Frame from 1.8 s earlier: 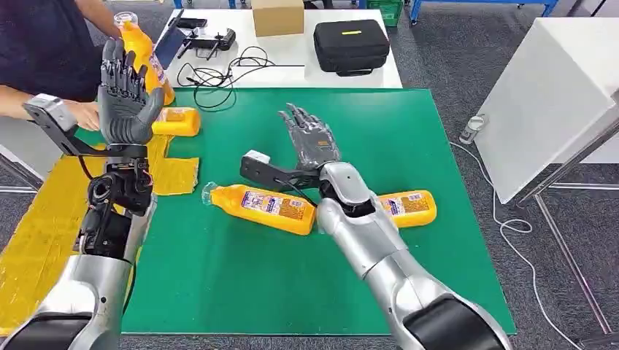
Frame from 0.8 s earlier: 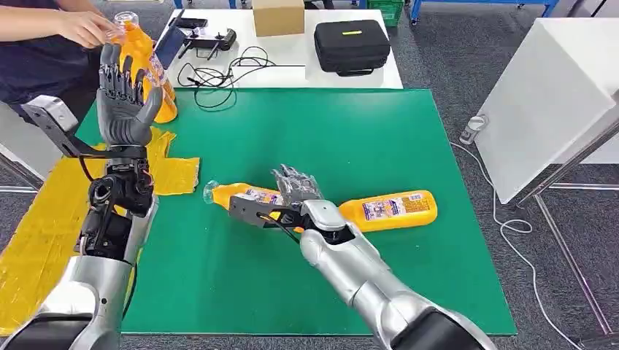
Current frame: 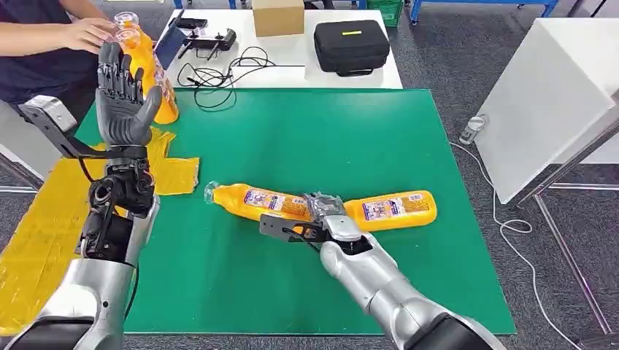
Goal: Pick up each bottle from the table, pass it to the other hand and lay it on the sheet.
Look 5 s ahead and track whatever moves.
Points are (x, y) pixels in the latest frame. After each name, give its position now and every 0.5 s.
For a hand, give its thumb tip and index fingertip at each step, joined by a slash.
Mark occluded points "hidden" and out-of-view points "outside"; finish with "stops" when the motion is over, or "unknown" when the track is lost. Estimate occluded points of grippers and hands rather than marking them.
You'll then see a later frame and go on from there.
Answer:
orange detergent bottle: (264, 206) (264, 206) (264, 206) (263, 209) (262, 209) (265, 209) (269, 210) (274, 214) (271, 182) (236, 97) (205, 75)
orange detergent bottle: (147, 78) (147, 78) (147, 78) (147, 78) (148, 78) (161, 130) (163, 165) (120, 135) (110, 88) (129, 77) (134, 79)
left robot hand: (157, 88)/(140, 69) (160, 86)/(145, 66) (163, 82)/(149, 64) (163, 81)/(148, 62) (171, 78)/(156, 58) (172, 75)/(157, 61) (173, 73)/(158, 63) (175, 73)/(160, 62) (176, 75)/(162, 63) (171, 96)/(165, 78) (172, 106)/(178, 90)
right robot hand: (307, 221)/(306, 195) (309, 220)/(309, 192) (310, 215)/(310, 184) (309, 209)/(307, 178) (293, 208)/(289, 178) (294, 219)/(291, 189) (296, 228)/(294, 198) (303, 230)/(304, 201) (302, 203)/(306, 176) (278, 140)/(286, 99) (256, 124)/(263, 80)
human hand on the left: (112, 31)/(116, 34) outside outside outside (128, 43)/(141, 41) (126, 91)/(136, 98) (120, 127)/(126, 140) (98, 109)/(95, 121) (78, 45)/(78, 55) (107, 29)/(113, 37) (94, 34)/(99, 41)

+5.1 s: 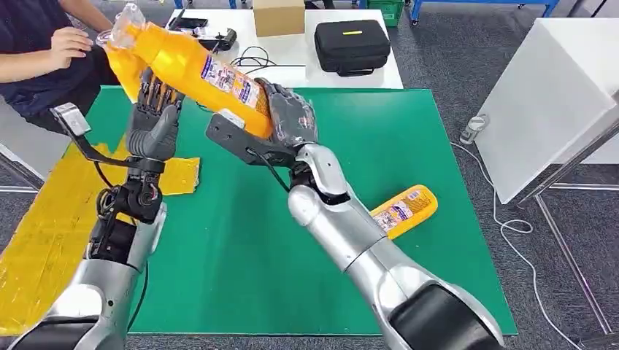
orange detergent bottle: (199, 74) (194, 88) (178, 135) (177, 136) (174, 134) (170, 132) (164, 128) (99, 140) (99, 194) (131, 229) (133, 212)
left robot hand: (173, 107)/(181, 92) (170, 103)/(175, 85) (161, 112)/(174, 85) (161, 116)/(177, 94) (164, 112)/(167, 89) (167, 108)/(158, 85) (164, 102)/(148, 78) (153, 131)/(129, 92) (151, 186)/(144, 150) (178, 227)/(182, 193) (180, 226)/(183, 180)
right robot hand: (251, 124)/(258, 79) (247, 134)/(250, 91) (225, 181)/(228, 142) (222, 184)/(225, 147) (219, 184)/(219, 145) (215, 184)/(213, 143) (216, 181)/(213, 143) (241, 145)/(235, 97) (300, 106)/(322, 54) (314, 104)/(333, 52) (318, 122)/(333, 74)

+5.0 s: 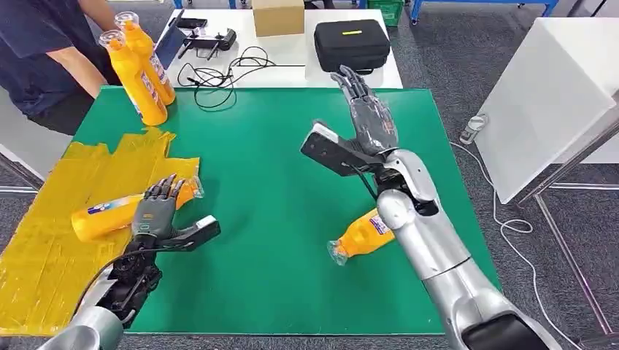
orange detergent bottle: (133, 212) (138, 221) (138, 220) (133, 208) (106, 149) (80, 89) (82, 57) (113, 64) stops
orange detergent bottle: (386, 221) (386, 221) (386, 221) (386, 221) (384, 221) (383, 221) (379, 223) (373, 229) (362, 215) (338, 157) (304, 98)
left robot hand: (180, 226)/(183, 180) (137, 185)/(125, 146) (56, 153)/(42, 108) (53, 151)/(37, 105) (45, 147)/(29, 100) (37, 143)/(20, 96) (31, 140)/(15, 93) (33, 139)/(18, 93) (49, 143)/(44, 96) (94, 146)/(103, 98) (154, 131)/(162, 89)
right robot hand: (318, 122)/(333, 74) (356, 195)/(350, 143) (408, 266)/(396, 205) (464, 258)/(435, 201) (447, 245)/(422, 199) (430, 232)/(409, 197) (415, 227)/(395, 196) (404, 233)/(383, 200) (392, 223)/(374, 189) (370, 177)/(358, 137) (337, 130)/(332, 86)
human hand on the left: outside outside (102, 129)/(103, 146) (126, 173)/(114, 197) (108, 136)/(109, 155) (89, 100)/(104, 113) (95, 82)/(113, 93) (114, 82)/(119, 97) (111, 75)/(110, 92) (116, 83)/(126, 96) (115, 90)/(125, 103)

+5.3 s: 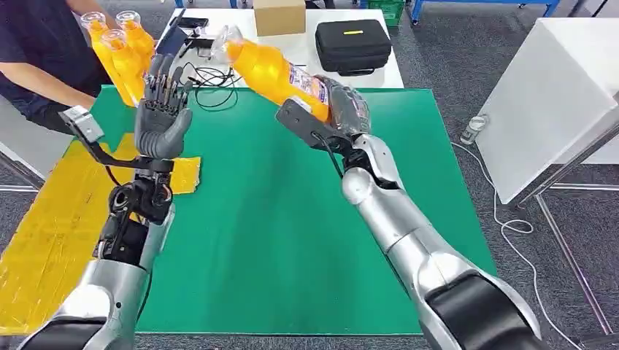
orange detergent bottle: (281, 80) (258, 81) (230, 85) (194, 96) (169, 107) (160, 117) (153, 125) (137, 127) (104, 144) (124, 181) (132, 198)
left robot hand: (187, 112)/(189, 82) (206, 108)/(204, 84) (212, 106)/(209, 83) (199, 106)/(201, 77) (187, 110)/(191, 79) (175, 121)/(180, 91) (170, 127)/(166, 95) (168, 131)/(136, 82) (139, 156)/(111, 102) (155, 188)/(145, 144) (160, 205)/(152, 167)
right robot hand: (313, 119)/(315, 76) (292, 120)/(296, 79) (268, 126)/(272, 87) (240, 143)/(242, 101) (219, 156)/(220, 112) (211, 164)/(211, 119) (204, 170)/(201, 122) (241, 135)/(239, 79) (319, 69)/(335, 9) (325, 78)/(333, 18) (321, 89)/(322, 32)

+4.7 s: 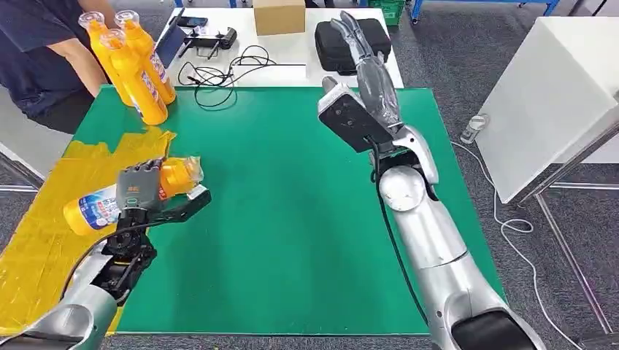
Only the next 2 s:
orange detergent bottle: (132, 196) (132, 200) (136, 186) (138, 182) (120, 167)
left robot hand: (161, 200)/(159, 161) (160, 208)/(148, 171) (154, 186)/(118, 144) (113, 147)/(72, 108) (107, 113)/(113, 70)
right robot hand: (327, 81)/(332, 21) (318, 94)/(316, 38) (329, 102)/(325, 47) (334, 115)/(327, 63) (326, 131)/(314, 76)
human hand on the left: outside outside (99, 85)/(96, 95) (116, 122)/(106, 128) (98, 147)/(91, 164)

